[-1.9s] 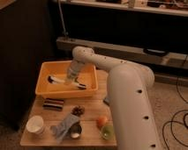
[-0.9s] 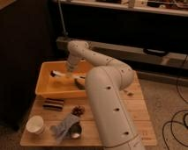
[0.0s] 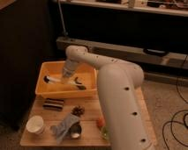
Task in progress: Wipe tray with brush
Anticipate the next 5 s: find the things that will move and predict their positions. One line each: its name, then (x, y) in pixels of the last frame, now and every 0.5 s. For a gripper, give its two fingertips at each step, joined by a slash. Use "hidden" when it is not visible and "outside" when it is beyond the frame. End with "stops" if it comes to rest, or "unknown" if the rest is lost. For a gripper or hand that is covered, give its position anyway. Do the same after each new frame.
white brush with black tip: (62, 81) (66, 87) (74, 83) (73, 76) (69, 74) (62, 77) (64, 85) (72, 87) (73, 84) (69, 78) (64, 77)
robot's right gripper: (61, 82)/(61, 81) (65, 88)/(65, 87) (71, 84)/(72, 83) (73, 76)/(73, 76) (66, 74)/(67, 73) (60, 77)/(60, 76) (62, 86)/(62, 85) (70, 90)/(71, 89) (75, 85)/(75, 85) (71, 79)/(71, 78) (60, 76)/(60, 76)

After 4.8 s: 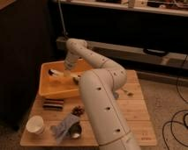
white brush with black tip: (66, 75) (60, 79) (64, 86) (71, 90) (78, 87) (79, 78) (71, 74) (65, 78) (67, 85) (74, 87) (81, 84)
orange plastic tray: (70, 78) (70, 78) (70, 79) (71, 79) (71, 79) (73, 78) stops
dark green pepper: (78, 82) (78, 82) (80, 83) (82, 85) (82, 84) (81, 83) (81, 83) (81, 83) (83, 84) stops
robot's right gripper: (64, 76)/(65, 75) (55, 80)/(55, 79) (59, 87)/(59, 86) (69, 93)/(69, 92) (76, 88)/(76, 87) (77, 78)/(77, 78) (70, 76)/(70, 75) (63, 79)/(63, 79) (64, 86)/(64, 86) (73, 90)/(73, 90) (78, 85)/(79, 85)

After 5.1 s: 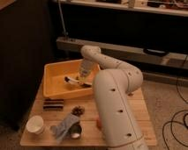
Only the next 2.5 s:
white brush with black tip: (82, 82) (74, 77) (66, 76) (62, 81) (66, 86) (71, 87)
robot's right gripper: (79, 83)/(80, 83) (74, 77)/(74, 77) (63, 76)/(63, 75) (58, 82)/(58, 81) (63, 88)/(63, 87) (70, 89)/(70, 88)

